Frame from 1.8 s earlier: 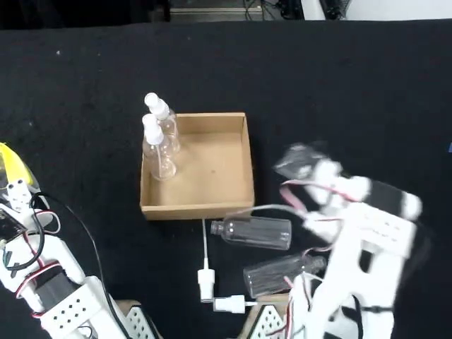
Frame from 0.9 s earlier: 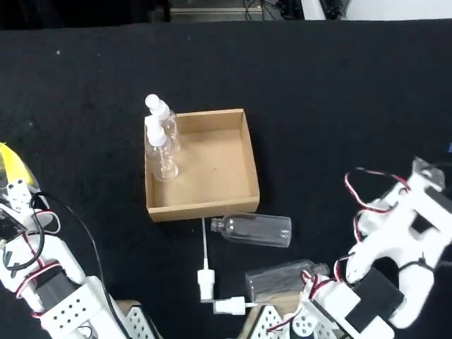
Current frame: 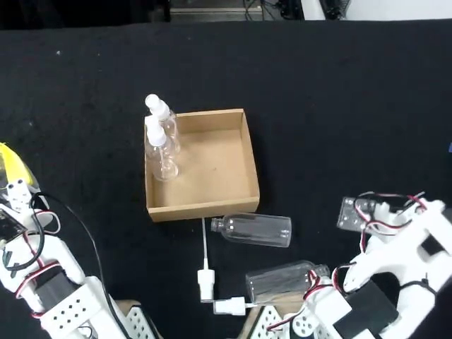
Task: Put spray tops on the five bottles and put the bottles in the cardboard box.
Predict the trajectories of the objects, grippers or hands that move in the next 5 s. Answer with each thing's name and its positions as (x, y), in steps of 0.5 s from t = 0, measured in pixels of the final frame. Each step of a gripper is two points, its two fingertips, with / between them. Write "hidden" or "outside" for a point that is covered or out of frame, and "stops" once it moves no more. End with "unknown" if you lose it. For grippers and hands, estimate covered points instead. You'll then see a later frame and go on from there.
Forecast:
white spray top: (393, 225) (388, 226) (414, 260) (411, 264) (408, 266) (409, 263) (408, 267) (404, 273) (402, 276) (403, 275) (408, 274)
right gripper: (390, 240)/(393, 219) (374, 244)/(376, 229) (395, 244)/(408, 236) (394, 248)/(407, 241) (393, 251)/(405, 244) (392, 249)/(405, 241) (393, 251)/(406, 244) (391, 255)/(404, 249) (388, 257)/(402, 251) (390, 256)/(404, 249) (379, 221)/(395, 216)

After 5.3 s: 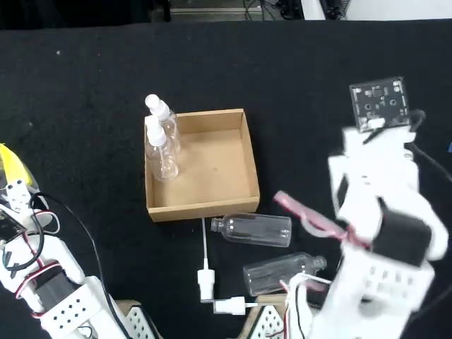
clear plastic bottle: (3, 168) (17, 156) (71, 144) (94, 140) (102, 139) (114, 139) (130, 141) (166, 150) (201, 166) stops
white spray top: hidden (280, 95) (270, 75) (261, 65) (257, 62) (257, 60) (257, 60) (260, 62) (266, 69) (235, 75) (204, 81)
left gripper: (0, 165)/(1, 144) (0, 145)/(28, 131) (52, 131)/(89, 122) (75, 125)/(114, 119) (84, 125)/(124, 120) (97, 124)/(137, 122) (114, 125)/(154, 126) (153, 133)/(192, 140) (191, 146)/(229, 161) stops
right gripper: (353, 177)/(374, 172) (258, 93)/(290, 81) (248, 70)/(281, 58) (238, 60)/(271, 48) (234, 57)/(267, 45) (234, 55)/(268, 43) (234, 55)/(268, 43) (237, 57)/(271, 45) (242, 65)/(280, 52) (211, 73)/(247, 56) (180, 80)/(215, 60)

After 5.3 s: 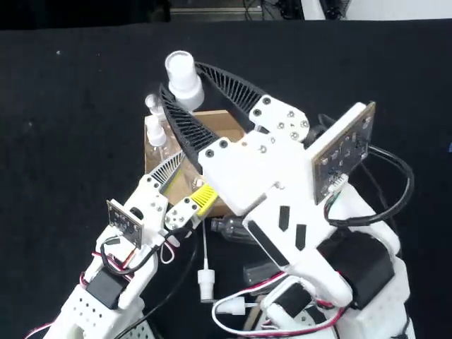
clear plastic bottle: (200, 166) (200, 166) (201, 166) (201, 166) (201, 165) (201, 167) (201, 167) (201, 167) (200, 166) (166, 158) (94, 153)
white spray top: (186, 85) (200, 81) (216, 77) (196, 98) (184, 123) (196, 150) (196, 153) (196, 153) (196, 152) (161, 138) (84, 131)
left gripper: (190, 147)/(228, 161) (190, 147)/(228, 161) (191, 146)/(229, 161) (191, 147)/(229, 161) (191, 147)/(229, 161) (191, 147)/(230, 162) (191, 148)/(230, 162) (191, 148)/(230, 162) (189, 148)/(229, 162) (153, 142)/(191, 148) (77, 140)/(115, 135)
right gripper: (161, 85)/(195, 63) (176, 81)/(210, 60) (190, 76)/(231, 55) (173, 99)/(205, 78) (161, 121)/(188, 98) (194, 135)/(223, 107) (265, 136)/(279, 121) (301, 148)/(310, 141) (303, 156)/(312, 148) stops

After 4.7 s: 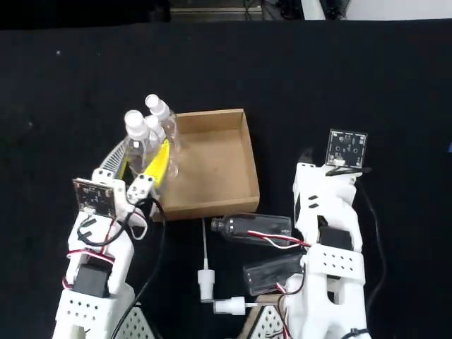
clear plastic bottle: (143, 153) (62, 154) (18, 158) (20, 160) hidden hidden (0, 191) stops
white spray top: (138, 129) (48, 133) (5, 144) (7, 141) hidden hidden hidden hidden hidden hidden hidden
left gripper: (129, 138)/(167, 139) (43, 142)/(80, 132) (3, 149)/(29, 132) (6, 151)/(32, 135) (4, 169)/(16, 151) (0, 186)/(0, 167) (0, 188)/(2, 166) (0, 185)/(18, 160) (0, 181)/(13, 156) (0, 179)/(11, 155) (0, 180)/(8, 159)

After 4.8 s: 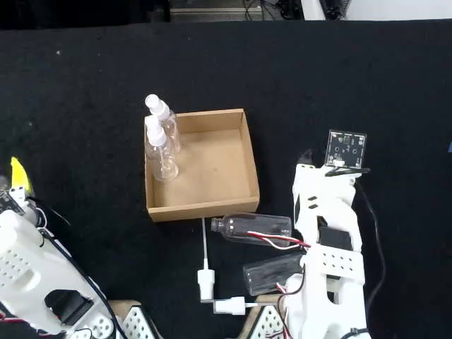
clear plastic bottle: (1, 191) hidden (13, 190) (12, 193) (6, 198) (3, 201) (4, 201) (6, 201) (10, 200) (14, 198) (25, 186)
left gripper: (0, 179)/(13, 157) (0, 181)/(0, 162) (0, 175)/(11, 159) (0, 172)/(9, 154) (0, 175)/(3, 154) (0, 177)/(0, 156) (0, 177)/(0, 157) (0, 176)/(0, 157) (0, 176)/(0, 157) (0, 175)/(0, 156) (3, 165)/(14, 147)

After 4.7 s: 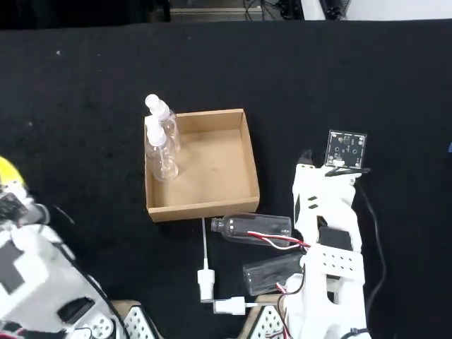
clear plastic bottle: (16, 198) (31, 179) (47, 159) (83, 159) (112, 163) (140, 167) (151, 171) (157, 174) (157, 175) (157, 174) (153, 172)
white spray top: hidden hidden (22, 143) (59, 142) (92, 142) (125, 143) (139, 146) (148, 148) (150, 150) (149, 148) (144, 146)
left gripper: (0, 175)/(0, 156) (5, 159)/(23, 141) (11, 142)/(46, 127) (51, 139)/(90, 128) (85, 139)/(124, 133) (118, 139)/(158, 137) (133, 143)/(172, 144) (141, 146)/(179, 149) (141, 144)/(179, 149) (141, 143)/(179, 147) (136, 142)/(174, 145)

